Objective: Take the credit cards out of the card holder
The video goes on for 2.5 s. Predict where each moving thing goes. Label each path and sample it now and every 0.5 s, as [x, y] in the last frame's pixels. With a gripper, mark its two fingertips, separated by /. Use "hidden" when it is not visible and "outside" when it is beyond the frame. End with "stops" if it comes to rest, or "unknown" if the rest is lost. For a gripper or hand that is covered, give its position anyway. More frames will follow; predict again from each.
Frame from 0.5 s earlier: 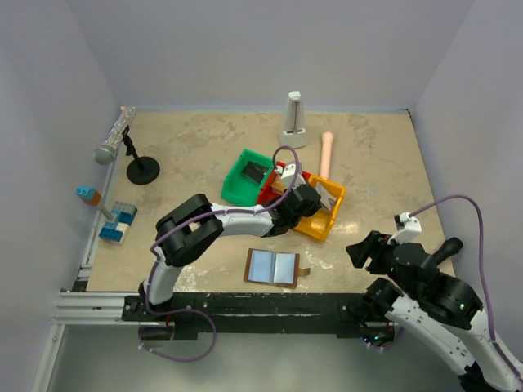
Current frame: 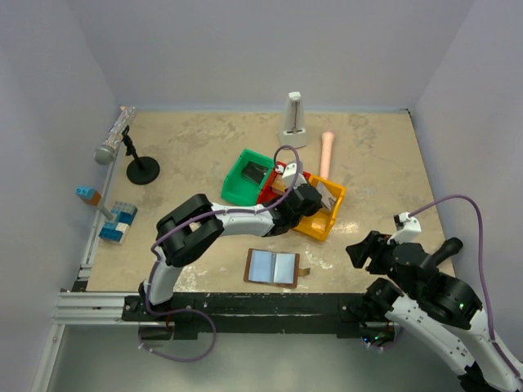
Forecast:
robot's left gripper: [320, 196]/[321, 195] [317, 197]/[322, 196] [314, 201]/[321, 199] [314, 202]/[322, 200] [314, 203]/[322, 200] [298, 211]/[308, 210]

